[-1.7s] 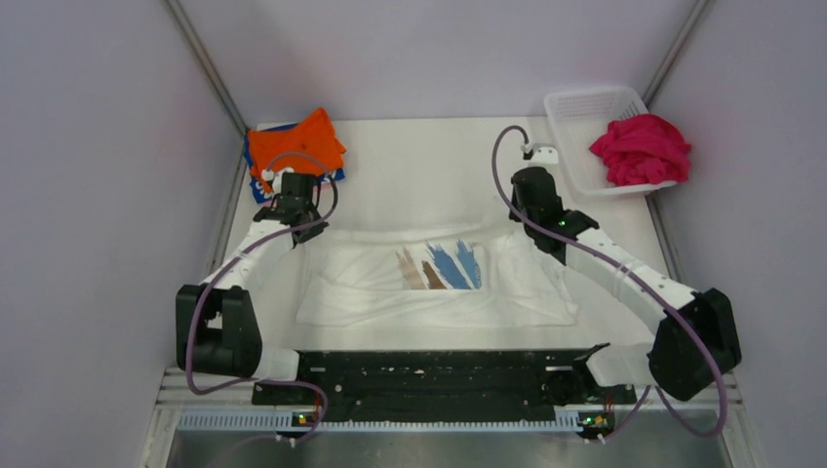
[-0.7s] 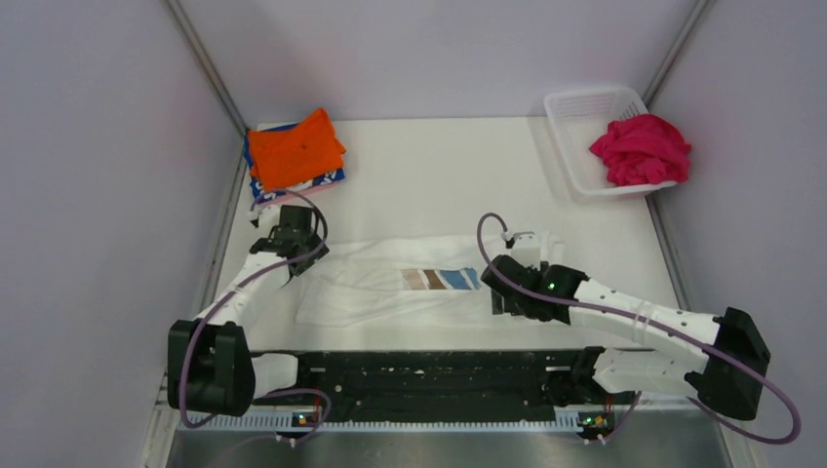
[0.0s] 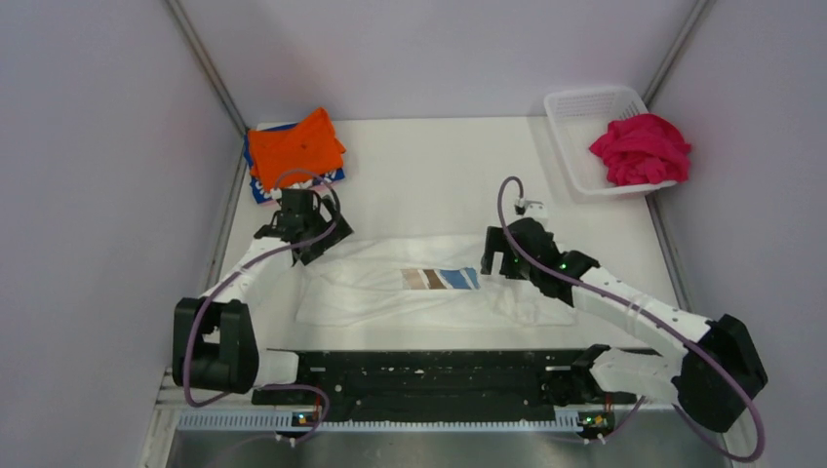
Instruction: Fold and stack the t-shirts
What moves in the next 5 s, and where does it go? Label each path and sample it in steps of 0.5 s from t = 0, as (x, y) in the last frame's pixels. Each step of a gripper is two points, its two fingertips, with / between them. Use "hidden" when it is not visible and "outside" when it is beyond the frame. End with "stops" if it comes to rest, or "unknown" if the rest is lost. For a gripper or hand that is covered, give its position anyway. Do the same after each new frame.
white printed t-shirt: (437, 282) (437, 282) (437, 282) (430, 271) (423, 260) (423, 247) (430, 232) (433, 227) stops
robot's left gripper: (322, 251)/(350, 231) (311, 277)/(339, 257) (295, 263)/(325, 239) (337, 268)/(365, 250) (348, 284)/(375, 267) (378, 304)/(405, 287) (412, 300)/(441, 286) (415, 291)/(448, 283) (368, 309)/(403, 302) (372, 322)/(402, 318) (387, 322)/(388, 322)
robot's right gripper: (483, 260)/(520, 263) (445, 328)/(476, 315) (464, 293)/(500, 289) (490, 296)/(523, 309) (491, 239)/(519, 256) (458, 171)/(484, 182) (441, 150)/(467, 154) (445, 145)/(473, 146) (474, 165)/(509, 168) (466, 286)/(500, 286) (459, 319)/(487, 318)

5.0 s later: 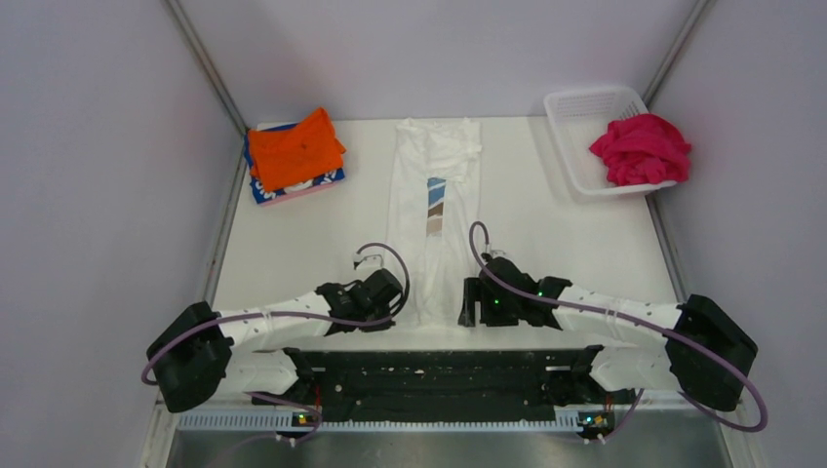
white printed t-shirt: (433, 226) (433, 232) (434, 237) (435, 227) (435, 210) (434, 202) stops
robot's left gripper: (388, 322)/(388, 322) (386, 325)/(386, 325) (380, 335)/(380, 335) (386, 322)/(386, 322) (394, 240)/(394, 240) (394, 201)/(394, 201) (371, 178)/(399, 166) (359, 235)/(389, 222) (351, 264)/(380, 249) (369, 260)/(388, 249) (390, 258)/(390, 258)
robot's right gripper: (460, 320)/(487, 320) (462, 325)/(468, 325) (474, 340)/(475, 340) (471, 328)/(471, 328) (473, 249)/(474, 249) (473, 214)/(474, 214) (464, 175)/(486, 184) (447, 215)/(475, 217) (391, 198)/(417, 197) (429, 195)/(458, 196) (468, 253)/(496, 260)

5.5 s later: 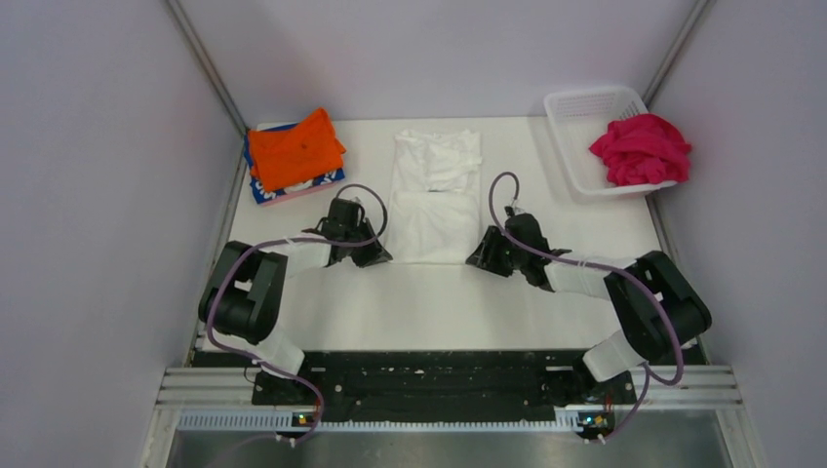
white printed t-shirt: (434, 198) (431, 214) (426, 234) (423, 229) (423, 222) stops
robot's left gripper: (390, 258)/(390, 258) (383, 267)/(383, 267) (370, 268)/(370, 268) (373, 218)/(373, 218) (374, 185)/(374, 185) (375, 187)/(387, 180) (366, 204)/(394, 190) (371, 208)/(398, 195) (395, 178)/(418, 166) (395, 187)/(419, 175) (378, 168)/(405, 158)
robot's right gripper: (468, 261)/(479, 265) (468, 272)/(469, 272) (473, 282)/(473, 282) (480, 225)/(480, 225) (473, 193)/(473, 193) (466, 190)/(477, 194) (467, 187)/(495, 196) (436, 194)/(461, 197) (424, 180)/(447, 184) (429, 183)/(451, 190) (443, 162)/(470, 163)

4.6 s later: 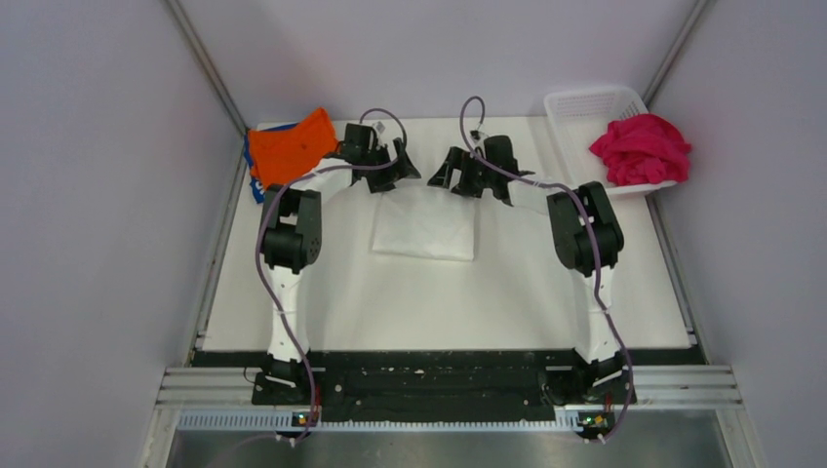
white printed t-shirt: (424, 220) (424, 220) (424, 220) (422, 216) (417, 210) (382, 174) (354, 143) (345, 122) (326, 125) (303, 136) (298, 142)
robot's left gripper: (395, 187)/(419, 176) (372, 167)/(401, 158) (368, 209)/(397, 199) (384, 218)/(405, 214) (385, 203)/(385, 203) (356, 158)/(357, 158) (337, 127)/(338, 127) (332, 104)/(333, 104) (309, 98)/(310, 97) (271, 122)/(272, 122) (253, 141)/(275, 131)
robot's right gripper: (429, 183)/(452, 190) (454, 167)/(481, 165) (498, 212)/(529, 217) (506, 210)/(540, 218) (517, 210)/(551, 219) (523, 209)/(558, 219) (525, 211)/(559, 223) (525, 211)/(559, 223) (525, 212)/(559, 224) (526, 217)/(561, 229) (528, 218)/(563, 231)

